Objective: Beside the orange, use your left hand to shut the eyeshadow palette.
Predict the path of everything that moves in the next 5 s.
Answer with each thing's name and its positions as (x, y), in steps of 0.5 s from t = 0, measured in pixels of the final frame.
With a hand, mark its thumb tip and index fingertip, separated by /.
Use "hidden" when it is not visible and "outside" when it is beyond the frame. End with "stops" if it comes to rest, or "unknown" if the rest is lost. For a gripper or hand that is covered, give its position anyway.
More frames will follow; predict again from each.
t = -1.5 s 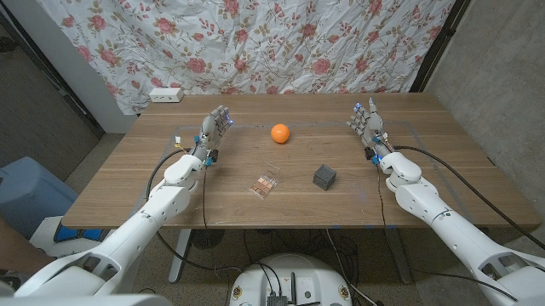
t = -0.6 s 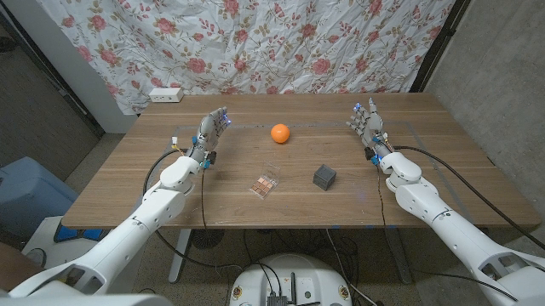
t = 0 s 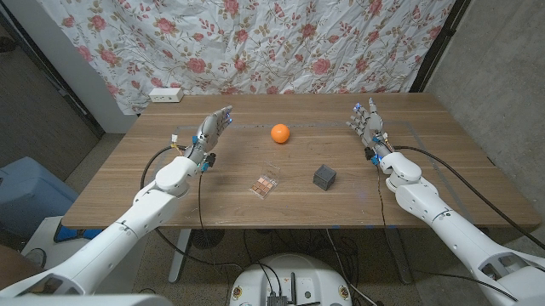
left robot hand: (231, 106)/(229, 111) (238, 107)/(235, 111) (245, 108)/(241, 111) (252, 112)/(248, 112) (258, 119)/(257, 115) (265, 127)/(265, 118) (274, 131)/(275, 123) (283, 137)/(286, 129) (287, 141)/(289, 134) (290, 144)/(287, 137) (289, 146)/(284, 141)

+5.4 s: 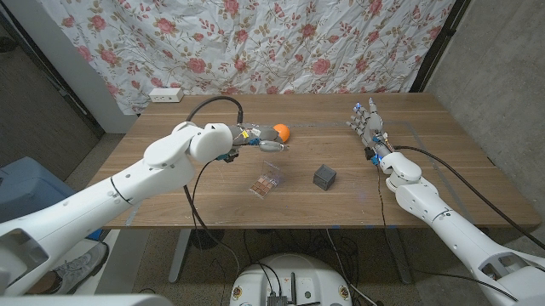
left robot hand: (288, 148)/(281, 144) (290, 153)/(279, 152) (287, 156)/(278, 157) (288, 159)/(277, 160) (288, 160)/(277, 163) (289, 161)/(277, 164) (289, 162)/(277, 165) (289, 160)/(276, 165) (288, 160)/(275, 165) (286, 158)/(273, 165) (283, 158)/(269, 165)

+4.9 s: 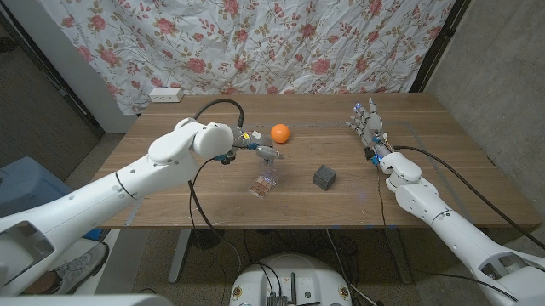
left robot hand: (284, 157)/(270, 165) (281, 159)/(267, 167) (280, 160)/(266, 168) (277, 161)/(264, 169) (275, 163)/(263, 170) (271, 166)/(262, 171) (267, 169)/(261, 171) (263, 173)/(259, 171) (257, 174)/(255, 169) (250, 174)/(252, 169) (246, 177)/(249, 169)

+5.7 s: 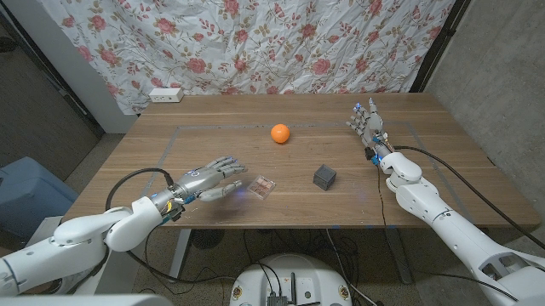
left robot hand: (241, 183)/(246, 169) (242, 192)/(250, 176) (244, 200)/(254, 182) (247, 203)/(257, 184) (249, 205)/(258, 188) (251, 206)/(260, 189) (251, 206)/(260, 190) (251, 206)/(259, 190) (250, 202)/(258, 185) (249, 194)/(255, 178) (246, 180)/(252, 167)

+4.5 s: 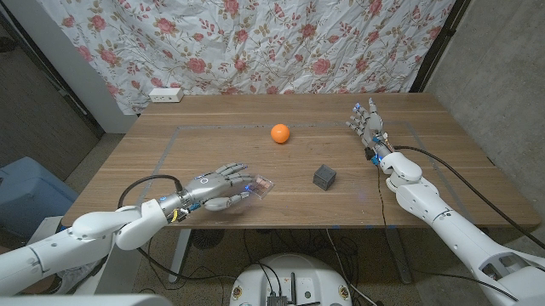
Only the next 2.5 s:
left robot hand: (249, 194)/(255, 178) (246, 180)/(252, 167) (236, 160)/(243, 149) (231, 148)/(237, 139) (227, 137)/(232, 130) (224, 130)/(228, 124)

